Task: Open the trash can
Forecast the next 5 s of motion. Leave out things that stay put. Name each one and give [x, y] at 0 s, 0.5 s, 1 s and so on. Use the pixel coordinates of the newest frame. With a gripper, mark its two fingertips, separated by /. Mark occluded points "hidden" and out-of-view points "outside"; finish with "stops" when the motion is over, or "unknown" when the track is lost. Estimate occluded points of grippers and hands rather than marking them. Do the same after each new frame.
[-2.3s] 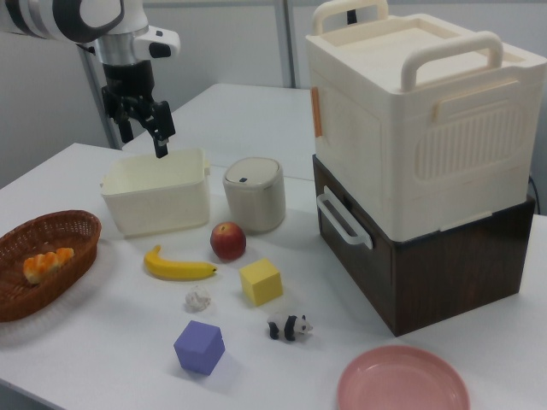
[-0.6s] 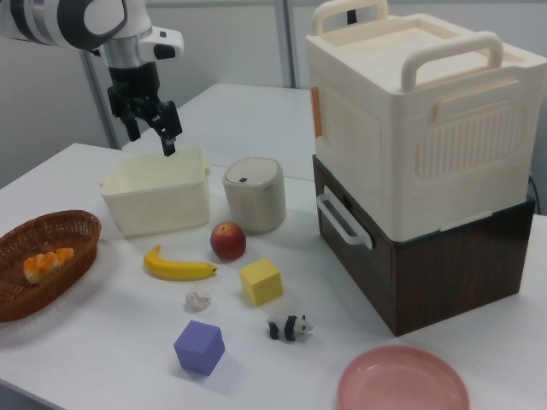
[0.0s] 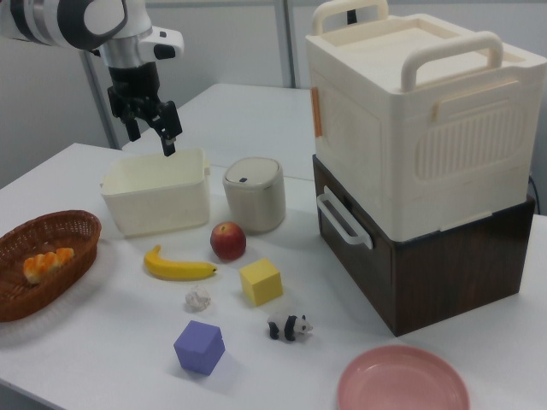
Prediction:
gripper: [169, 154]/[137, 141] [169, 154]/[137, 141] [169, 154]/[137, 141] [169, 157]/[137, 144] [164, 160]/[147, 153] [157, 157]/[157, 157] [170, 146]/[170, 146] [196, 150]/[196, 150] [212, 143]/[212, 143] [222, 146]/[222, 146] [229, 155]/[229, 155]

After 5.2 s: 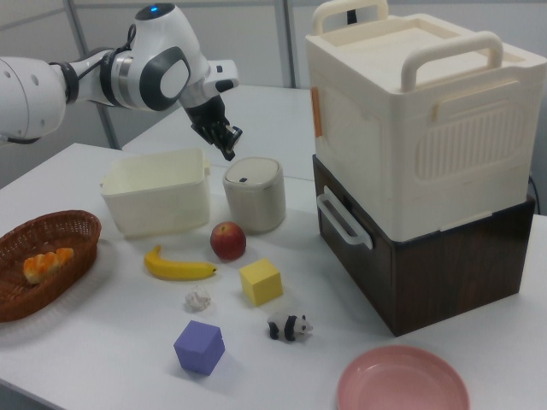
small beige trash can: [255, 195] [255, 195] [255, 195] [255, 195] [255, 195] [255, 195] [255, 195] [255, 194] [255, 194] [255, 186] [255, 183]
gripper: [231, 158]/[231, 158] [237, 163]/[237, 163] [239, 168]/[239, 168] [242, 176]/[242, 176] [245, 176]/[244, 176] [246, 178]/[245, 178] [247, 179]/[247, 179] [247, 179]/[246, 179] [243, 161]/[242, 161] [223, 145]/[217, 144] [186, 147]/[156, 144]

